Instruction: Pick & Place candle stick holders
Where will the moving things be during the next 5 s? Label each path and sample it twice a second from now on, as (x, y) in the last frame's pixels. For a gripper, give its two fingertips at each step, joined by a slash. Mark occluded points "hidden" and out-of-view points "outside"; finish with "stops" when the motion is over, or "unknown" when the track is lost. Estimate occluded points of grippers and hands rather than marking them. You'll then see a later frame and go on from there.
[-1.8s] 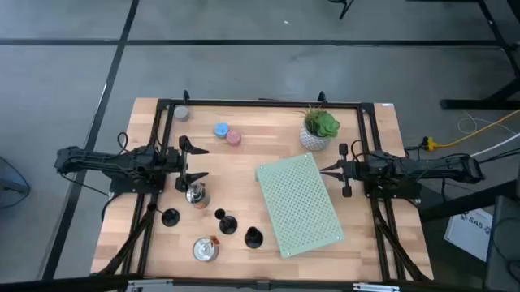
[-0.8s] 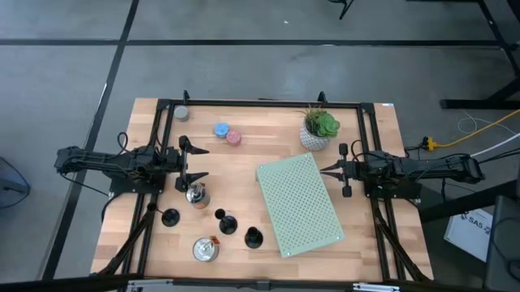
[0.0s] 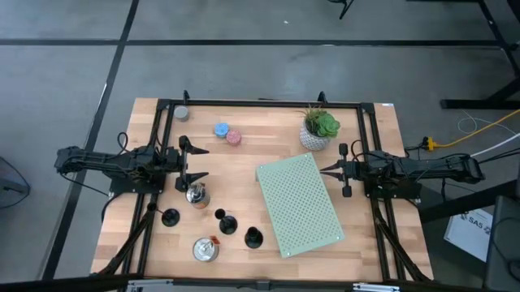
robot's right gripper: (320, 172)/(320, 171) (320, 174)/(320, 172) (326, 169)/(326, 167) (308, 166)/(308, 164) (293, 185)/(292, 183) (293, 192)/(292, 190) (292, 215)/(291, 213) (283, 227)/(281, 225) (281, 227)/(274, 213) (271, 233)/(265, 218) (262, 242)/(256, 228)

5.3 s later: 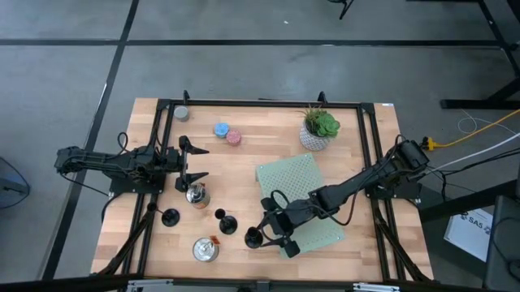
black candlestick holder: (253, 237) (253, 237) (253, 237) (253, 237) (253, 237) (255, 237) (256, 234) (260, 225) (278, 196) (299, 169) (309, 161)
robot's right gripper: (262, 244)/(255, 230) (261, 244)/(255, 230) (258, 238)/(253, 224) (255, 238)/(251, 223) (252, 239)/(248, 224) (251, 235)/(249, 228) (249, 235)/(247, 228) (260, 214)/(258, 207) (278, 182)/(277, 175) (306, 157)/(306, 150) (308, 153)/(309, 146)

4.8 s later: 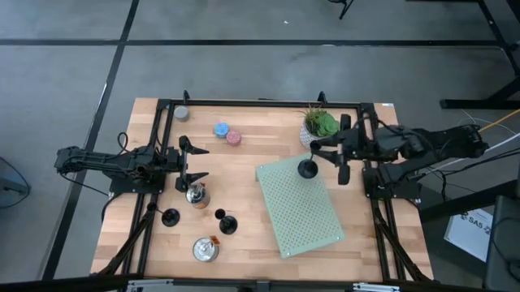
robot's right gripper: (312, 152)/(312, 145) (306, 151)/(307, 145) (306, 151)/(307, 145) (305, 156)/(308, 142) (310, 150)/(313, 136) (313, 146)/(315, 131) (309, 160)/(310, 143) (309, 192)/(305, 174) (313, 236)/(306, 218) (319, 265)/(311, 252) (326, 266)/(326, 266)

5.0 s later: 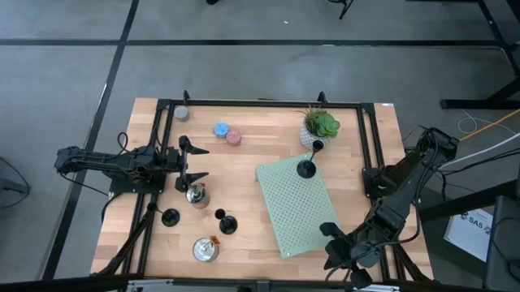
black candlestick holder: (310, 161) (310, 161) (309, 160) (300, 148) (292, 136) (287, 129) stops
mint green pegboard: (298, 205) (298, 205) (298, 204) (292, 192) (286, 180) (282, 173) stops
robot's right gripper: (326, 266)/(326, 266) (323, 263)/(323, 263) (319, 258)/(319, 258) (314, 243)/(314, 243) (308, 221)/(308, 221) (306, 214)/(306, 214) (290, 225)/(290, 225) (274, 235)/(274, 235) (264, 242)/(264, 242) (251, 239)/(249, 231) (234, 229)/(234, 215)

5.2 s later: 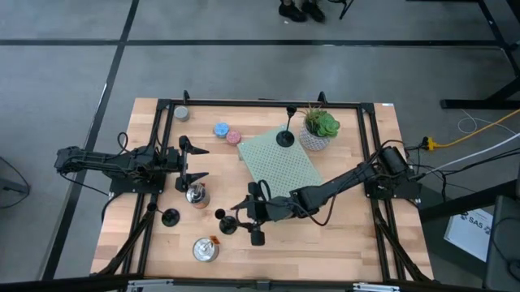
black candlestick holder: (226, 222) (226, 222) (226, 222) (226, 222) (226, 222) (226, 222) (225, 222) (228, 222) (242, 211) (260, 197) (271, 188)
robot's right gripper: (232, 222)/(232, 208) (228, 226)/(228, 212) (227, 221)/(227, 207) (227, 221)/(226, 208) (221, 223)/(221, 209) (220, 219)/(220, 214) (220, 218)/(220, 217) (223, 215)/(223, 214) (241, 206)/(241, 206) (262, 189)/(262, 188) (270, 181)/(270, 181)

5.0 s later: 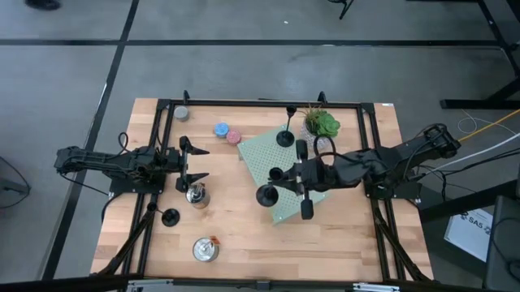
black candlestick holder: (270, 188) (291, 180) (313, 172) (322, 164) (316, 164) (309, 160) (303, 154) (297, 147) stops
robot's right gripper: (270, 181)/(270, 181) (292, 176)/(292, 175) (313, 163)/(313, 163) (318, 155)/(318, 154) (318, 152)/(318, 151) (309, 149)/(309, 149) (301, 148)/(302, 148) (297, 136)/(297, 135) (298, 136)/(298, 136) (297, 138)/(299, 135) (300, 147)/(304, 136)

